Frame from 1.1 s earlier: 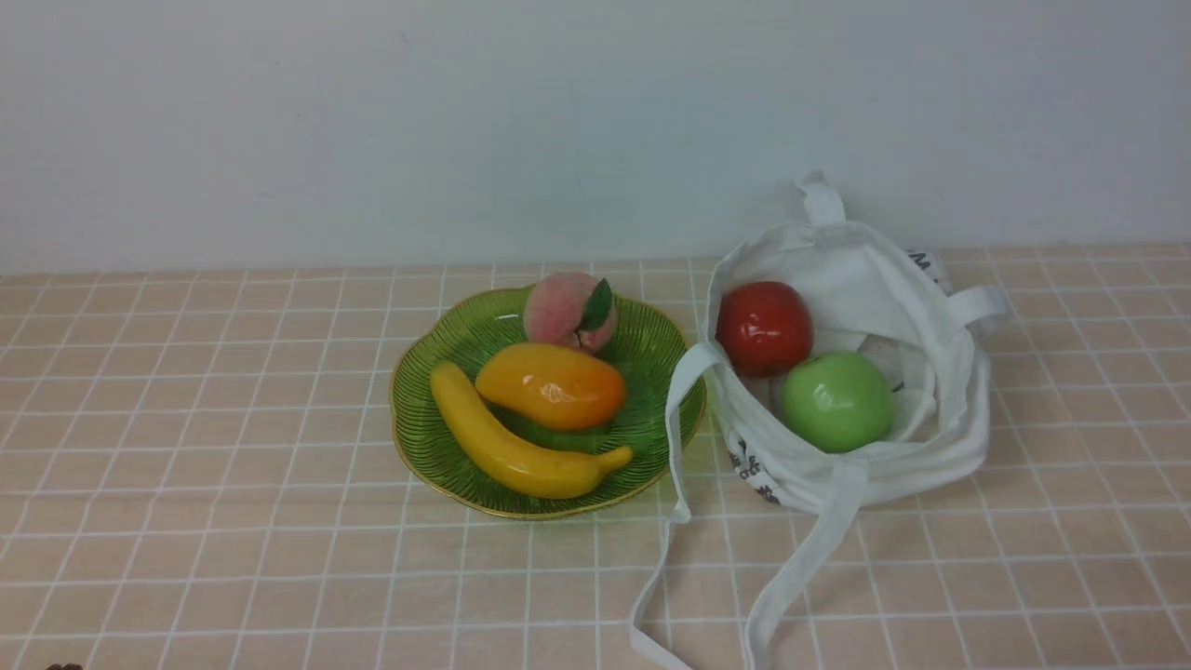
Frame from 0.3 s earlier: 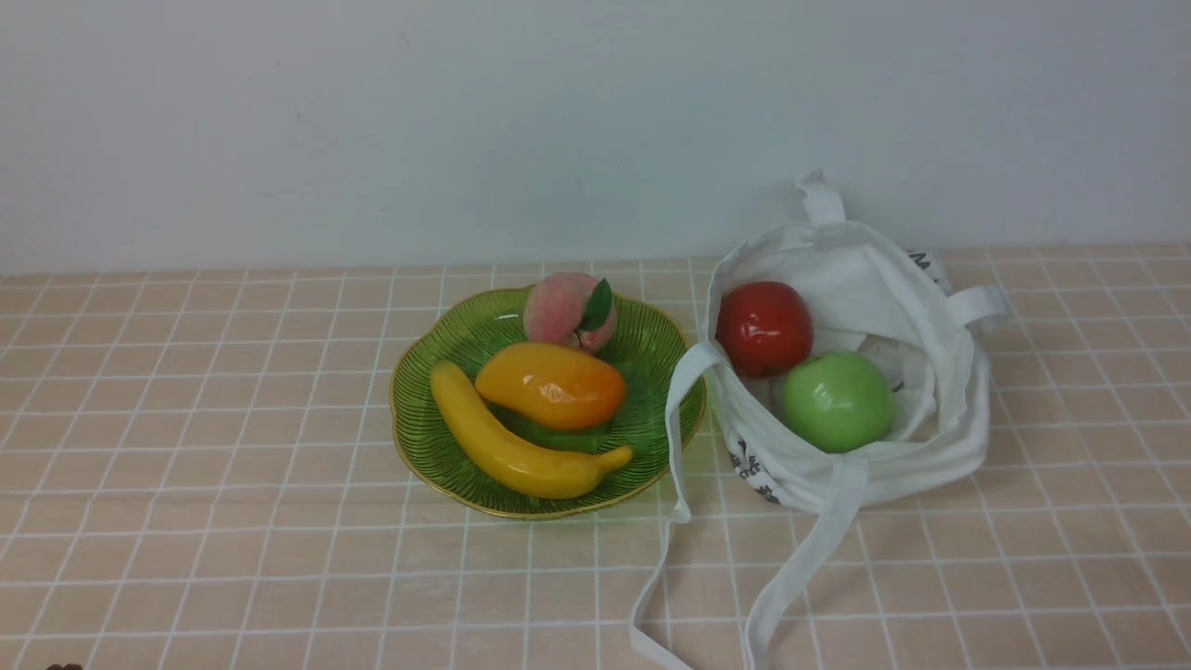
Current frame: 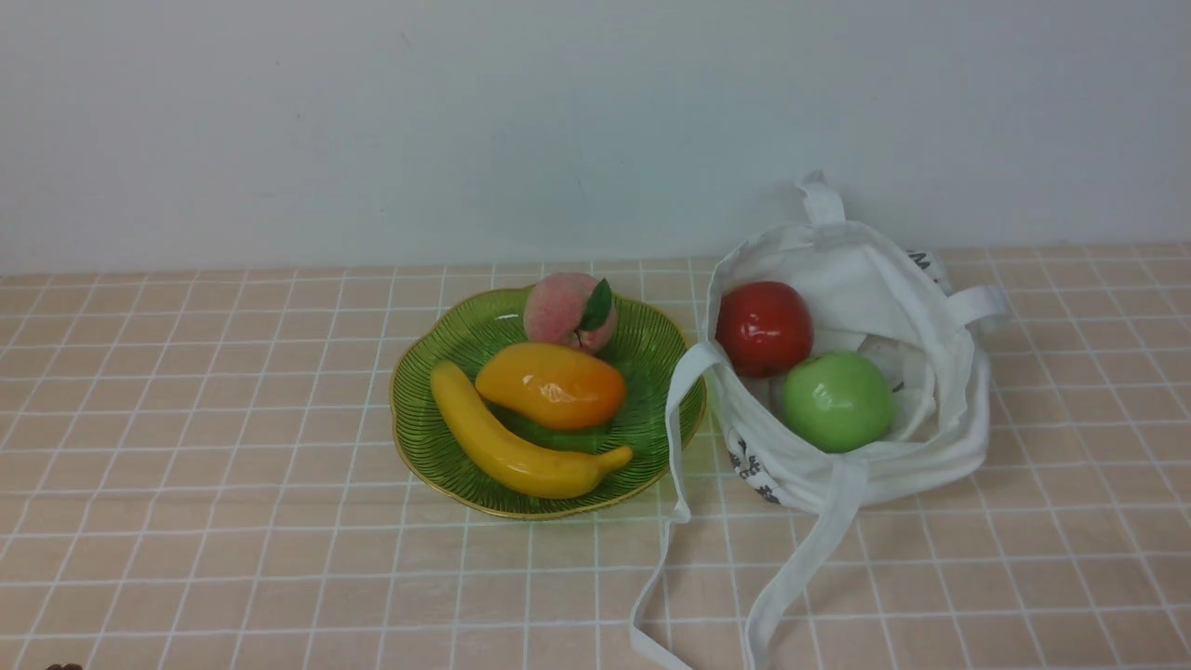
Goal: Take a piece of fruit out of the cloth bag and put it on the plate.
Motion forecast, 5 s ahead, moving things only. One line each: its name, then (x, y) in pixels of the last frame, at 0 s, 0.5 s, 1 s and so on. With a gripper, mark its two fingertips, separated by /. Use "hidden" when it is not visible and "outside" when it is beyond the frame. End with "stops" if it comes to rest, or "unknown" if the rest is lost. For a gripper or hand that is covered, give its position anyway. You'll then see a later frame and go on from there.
red apple: (763, 329) (763, 329) (763, 329) (763, 329) (763, 329) (763, 329) (763, 329) (759, 334) (699, 344) (620, 356) (623, 424)
robot's right gripper: outside outside outside outside (1141, 553)/(1141, 553) (895, 370)/(947, 368) (749, 303)/(822, 296) (733, 321)/(796, 317) (807, 263)/(869, 260) (615, 293)/(676, 275) (573, 360)/(641, 331)

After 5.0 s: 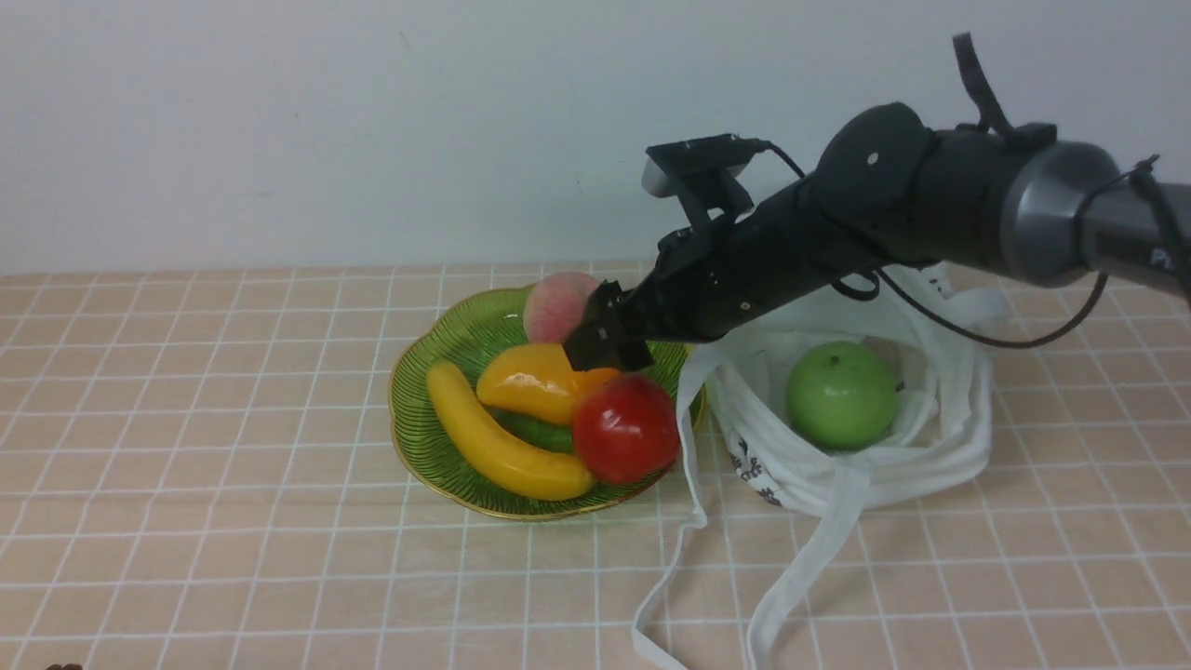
robot's right gripper: (574, 357)/(643, 327) (592, 240)/(646, 207) outside outside outside outside outside outside outside stops

